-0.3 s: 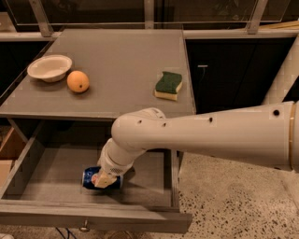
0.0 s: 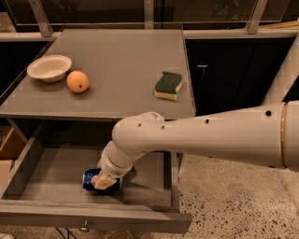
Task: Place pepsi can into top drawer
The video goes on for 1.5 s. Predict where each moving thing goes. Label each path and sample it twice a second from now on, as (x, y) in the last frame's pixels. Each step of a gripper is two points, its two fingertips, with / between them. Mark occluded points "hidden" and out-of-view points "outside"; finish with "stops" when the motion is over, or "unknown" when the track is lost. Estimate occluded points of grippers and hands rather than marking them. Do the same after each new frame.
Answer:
robot gripper: (99, 189)/(101, 175) (99, 189)/(101, 175) (99, 193)/(100, 173) (99, 197)/(100, 172)

